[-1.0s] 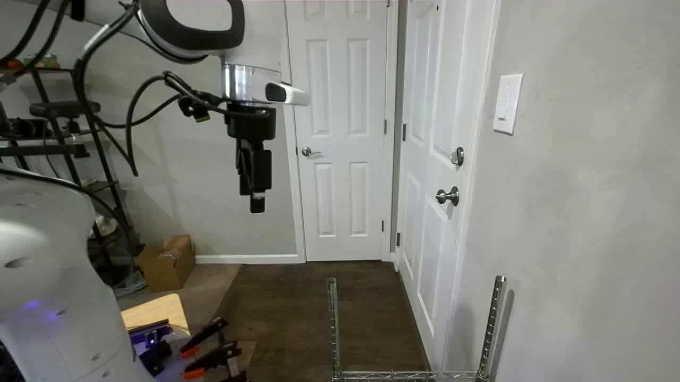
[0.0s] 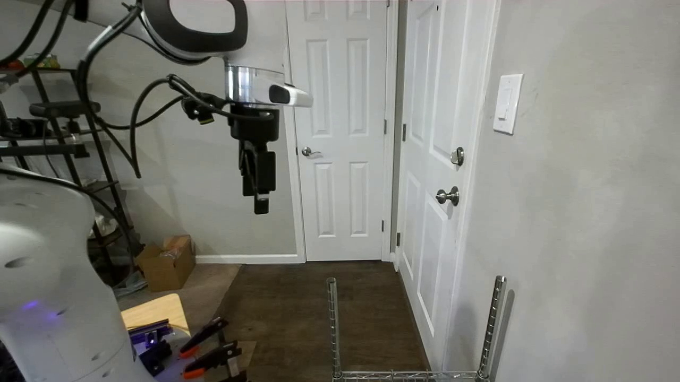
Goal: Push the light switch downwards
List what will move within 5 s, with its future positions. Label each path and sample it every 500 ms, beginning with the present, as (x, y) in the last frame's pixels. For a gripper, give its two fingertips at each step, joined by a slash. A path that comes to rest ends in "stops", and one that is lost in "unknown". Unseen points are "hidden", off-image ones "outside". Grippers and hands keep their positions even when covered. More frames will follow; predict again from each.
gripper: (261, 213)/(250, 198) (310, 222)/(290, 204) (366, 199)/(339, 189) (406, 180)/(376, 176) (431, 173)/(414, 175) (451, 162)/(450, 162) (470, 140)/(468, 141) (476, 128)/(474, 129) (481, 117)/(479, 118) (493, 113)/(491, 114) (503, 113)/(501, 114)

